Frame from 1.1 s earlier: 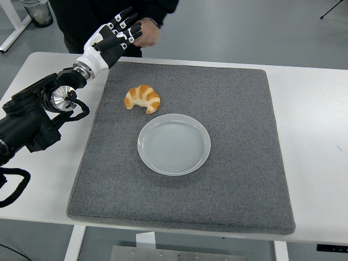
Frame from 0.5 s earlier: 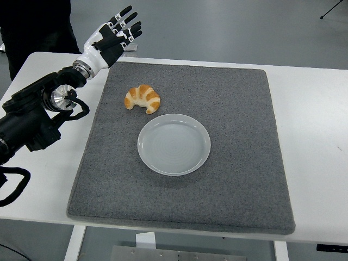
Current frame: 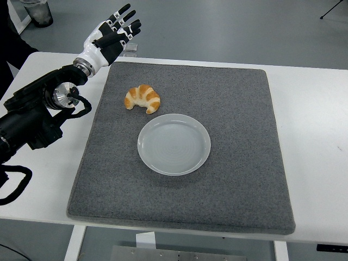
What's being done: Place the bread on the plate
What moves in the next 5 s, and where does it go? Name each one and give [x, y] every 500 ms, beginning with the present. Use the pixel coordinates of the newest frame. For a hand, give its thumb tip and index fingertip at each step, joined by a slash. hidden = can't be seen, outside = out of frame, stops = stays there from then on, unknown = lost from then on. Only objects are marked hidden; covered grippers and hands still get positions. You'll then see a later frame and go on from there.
croissant: [142, 98] [142, 98] [142, 98] [142, 98] [142, 98] [142, 98] [142, 98] [143, 99] [144, 97] [145, 92] [130, 68]
five-fingered robot hand: [140, 24]/[129, 5] [140, 22]/[129, 4] [148, 12]/[135, 0] [153, 23]/[147, 8] [138, 95]/[151, 53] [136, 103]/[147, 64] [147, 108]/[156, 70] [147, 110]/[156, 74] [149, 108]/[157, 82] [151, 99]/[156, 84] [137, 75]/[141, 59]

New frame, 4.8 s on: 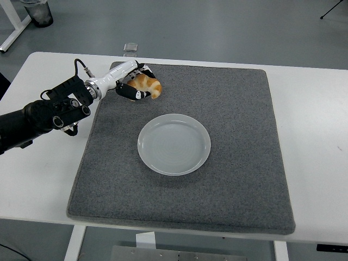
croissant: [144, 87] [124, 43] [163, 6] [190, 79] [183, 128] [180, 140] [173, 143] [173, 135] [176, 130] [174, 132] [174, 133]
five-fingered robot hand: [150, 94]/[156, 79] [132, 50]/[136, 35] [169, 15]/[179, 2] [192, 90]/[210, 76] [187, 137]/[203, 125] [184, 148]/[198, 136] [178, 152]/[190, 139] [177, 144]/[189, 131] [178, 144]/[197, 112] [189, 107]/[202, 62] [175, 53]/[175, 21]

